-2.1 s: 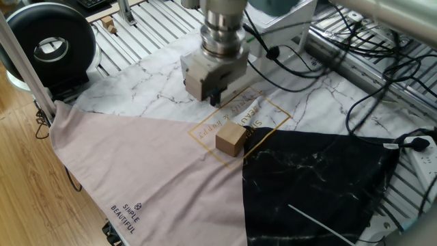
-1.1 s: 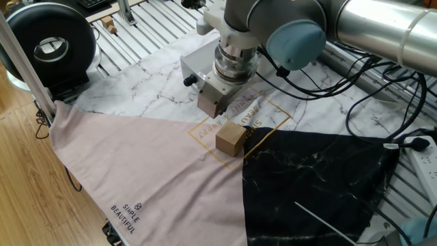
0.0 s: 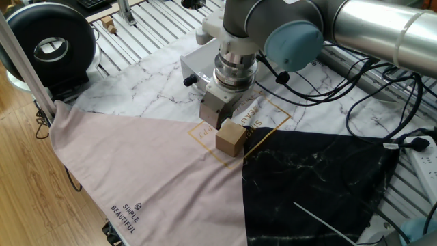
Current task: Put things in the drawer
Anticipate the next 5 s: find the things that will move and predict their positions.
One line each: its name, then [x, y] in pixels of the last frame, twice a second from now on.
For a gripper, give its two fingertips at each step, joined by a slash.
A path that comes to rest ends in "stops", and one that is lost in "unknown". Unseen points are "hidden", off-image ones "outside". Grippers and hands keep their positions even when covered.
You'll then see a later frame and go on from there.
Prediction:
gripper: [218, 124]/[229, 115] [222, 124]/[227, 119] [218, 127]/[230, 117] [218, 130]/[233, 115] [219, 134]/[235, 119] [220, 136]/[236, 120] [222, 134]/[238, 118] [218, 137]/[238, 117] [217, 138]/[238, 118] [222, 139]/[237, 123] [222, 141]/[237, 125]

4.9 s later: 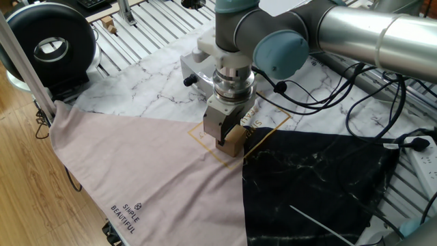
wooden cube: [231, 139] [231, 139] [231, 139] [232, 140] [234, 138] [236, 129] [236, 118] [236, 100] [233, 89] [229, 79] [225, 68]
gripper: [222, 141]/[238, 125] [222, 142]/[237, 126] [226, 140]/[236, 130] [232, 137]/[234, 135] [235, 132]/[237, 130] [236, 126]/[238, 125] [237, 111]/[239, 110] [237, 95]/[238, 93] [233, 83]/[235, 82] [229, 74]/[230, 73] [225, 62]/[226, 60]

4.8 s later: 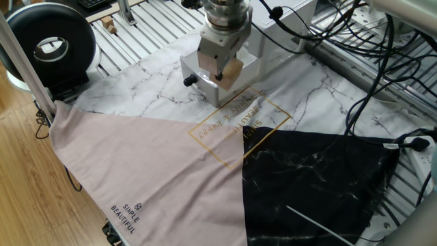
wooden cube: [226, 72] [223, 61] [218, 53] [216, 49] [216, 52] [215, 57] [214, 60] [215, 60] [214, 69] [212, 78] [212, 78]
gripper: [227, 67]/[228, 65] [223, 52]/[224, 50] [212, 40]/[213, 37] [217, 42]/[218, 39] [218, 46]/[218, 43] [216, 52]/[216, 49] [216, 55]/[216, 53] [217, 61]/[214, 47] [219, 65]/[214, 45] [219, 67]/[213, 46] [214, 70]/[212, 49]

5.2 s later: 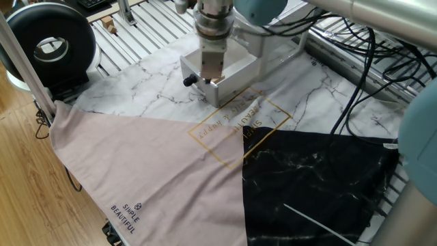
wooden cube: [212, 78] [212, 78] [212, 78] [212, 78] [212, 78] [214, 77] [219, 74] stops
white drawer with black knob: [221, 70] [221, 70] [221, 70] [221, 70] [221, 70] [223, 69] [227, 66] stops
gripper: [207, 79]/[207, 59] [190, 95]/[197, 78] [184, 104]/[199, 84] [176, 110]/[195, 90] [177, 110]/[197, 89] [184, 109]/[203, 87] [189, 101]/[207, 77] [194, 93]/[210, 68] [196, 92]/[212, 66] [178, 100]/[197, 78] [170, 106]/[190, 85]

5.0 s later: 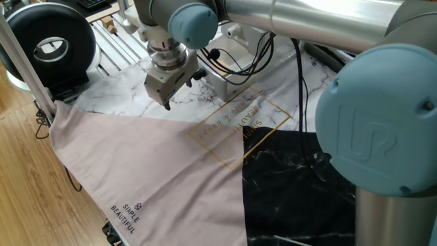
wooden cube: [221, 72] [221, 72] [227, 67] [227, 67] [229, 67] [236, 65] [237, 65] [239, 63] [245, 58] stops
white drawer with black knob: [229, 64] [229, 64] [235, 59] [235, 59] [237, 59] [245, 57] [245, 57] [247, 55] [253, 51] stops
gripper: [170, 105]/[191, 84] [177, 100]/[195, 78] [187, 92]/[203, 68] [192, 92]/[204, 74] [208, 92]/[220, 75] [221, 84]/[232, 65] [215, 91]/[227, 73] [224, 87]/[234, 68] [231, 78]/[240, 57] [214, 91]/[228, 67] [199, 92]/[213, 67]

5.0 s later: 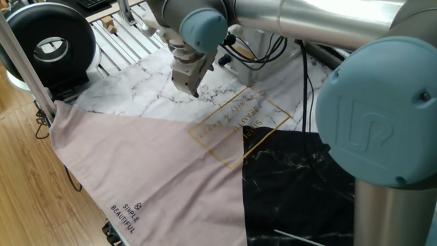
white drawer with black knob: [253, 51] [253, 51] [253, 51] [256, 49] [256, 49] [258, 47] [259, 46] stops
gripper: [199, 92]/[213, 68] [200, 88]/[213, 63] [208, 86]/[220, 60] [214, 84]/[225, 58] [211, 87]/[223, 62] [212, 87]/[223, 62] [218, 81]/[227, 54] [221, 79]/[229, 51] [215, 84]/[225, 58] [221, 79]/[229, 52] [220, 78]/[228, 51]

